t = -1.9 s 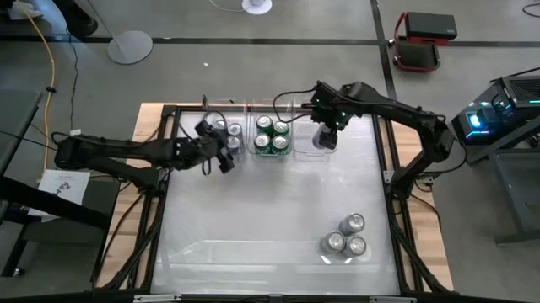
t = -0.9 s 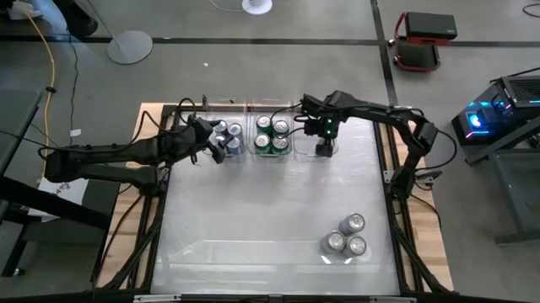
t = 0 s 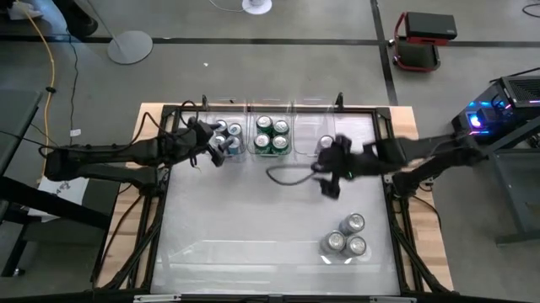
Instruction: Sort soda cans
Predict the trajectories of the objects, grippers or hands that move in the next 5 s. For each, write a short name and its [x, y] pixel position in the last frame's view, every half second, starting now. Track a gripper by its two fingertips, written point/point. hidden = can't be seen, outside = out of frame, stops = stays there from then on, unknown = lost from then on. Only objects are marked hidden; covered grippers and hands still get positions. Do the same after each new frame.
silver soda can: [332, 242] hidden hidden hidden hidden [305, 153] [305, 143] stops
robot's right gripper: [313, 176]/[319, 156] [319, 251]/[319, 228] [334, 254]/[330, 232] [334, 250]/[328, 233] [314, 227]/[314, 212] [306, 154]/[313, 141] [303, 142]/[310, 132] [301, 148]/[306, 138] [302, 152]/[307, 139] [301, 146]/[306, 133] [306, 148]/[310, 131]

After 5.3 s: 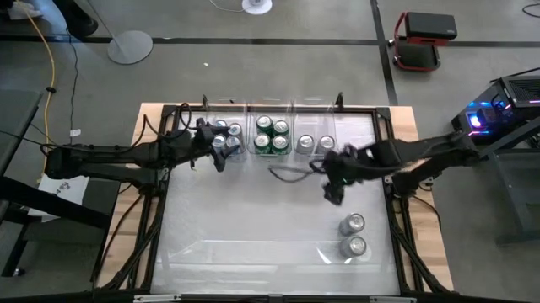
silver soda can: [352, 224] [352, 224] [352, 224] [352, 224] hidden [345, 222] [337, 202] [324, 168] [311, 134] [305, 123] [304, 128]
robot's left gripper: [230, 129]/[239, 144] [236, 128]/[242, 147] [238, 128]/[245, 147] stops
robot's right gripper: [322, 185]/[330, 168] [344, 218]/[354, 205] [346, 216]/[357, 204] [348, 225]/[359, 212] [350, 229]/[360, 215] [346, 227]/[353, 215] [341, 203]/[348, 191] [329, 169]/[337, 157] [310, 115]/[319, 107] [302, 129]/[309, 119] [299, 132]/[304, 123]

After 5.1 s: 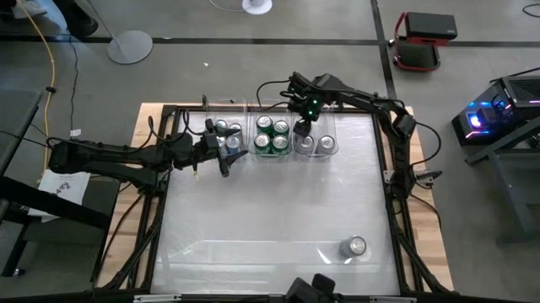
robot's right gripper: [299, 133]/[304, 123] [297, 134]/[304, 122] [304, 118]/[311, 104] [324, 180]/[332, 162] [333, 234]/[336, 215] [345, 241]/[347, 221] [358, 252]/[353, 231] [351, 251]/[350, 231] [347, 244]/[349, 224] [357, 247]/[353, 226] [346, 245]/[344, 225]

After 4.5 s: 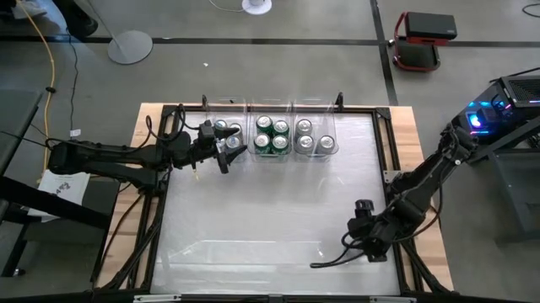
silver soda can: [354, 247] [354, 247] hidden hidden hidden hidden [330, 125] [326, 126] [322, 128] stops
robot's right gripper: [357, 247]/[353, 226] [346, 245]/[344, 225] [343, 256]/[335, 236] [359, 251]/[348, 234] [355, 250]/[347, 234] [319, 206]/[324, 191] [320, 131]/[331, 123] [320, 124]/[331, 117] [316, 128]/[326, 121] [318, 136]/[328, 128] [316, 136]/[326, 129]

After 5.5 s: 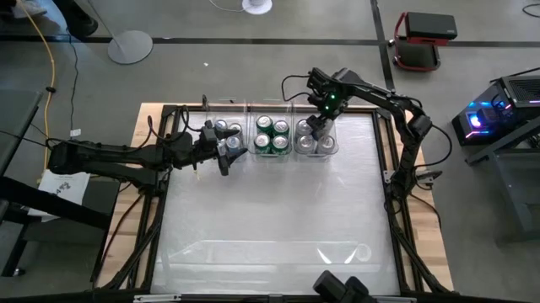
robot's left gripper: [240, 132]/[247, 148] [240, 132]/[247, 148] [240, 132]/[247, 148] [239, 133]/[246, 149] [219, 124]/[227, 139] [192, 121]/[199, 136] [183, 124]/[190, 138] [193, 134]/[198, 150] [208, 144]/[211, 160] [211, 149]/[215, 164] [211, 152]/[214, 168]
robot's right gripper: [315, 131]/[325, 124] [317, 137]/[326, 130] [314, 140]/[326, 132] [321, 132]/[329, 119] [335, 129]/[343, 115] [339, 151]/[342, 133] [336, 175]/[336, 155] [343, 176]/[342, 157] [339, 180]/[337, 164] [338, 183]/[337, 163] [338, 185]/[337, 164]

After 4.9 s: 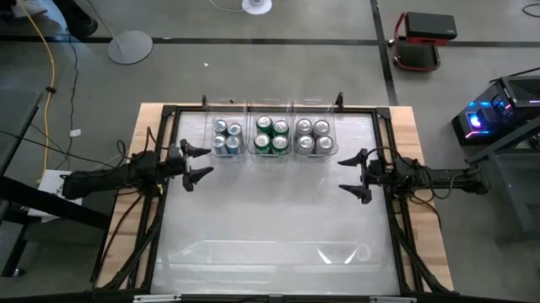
robot's left gripper: [211, 151]/[213, 167] [212, 153]/[213, 169] [212, 156]/[212, 172] [212, 159]/[213, 172] [212, 163]/[213, 168] stops
robot's right gripper: [338, 185]/[337, 164] [338, 185]/[337, 164] [338, 185]/[337, 164] [338, 185]/[337, 164] [338, 185]/[337, 164] [338, 185]/[337, 164] [338, 185]/[337, 165] [341, 189]/[338, 171] [341, 182]/[341, 182] stops

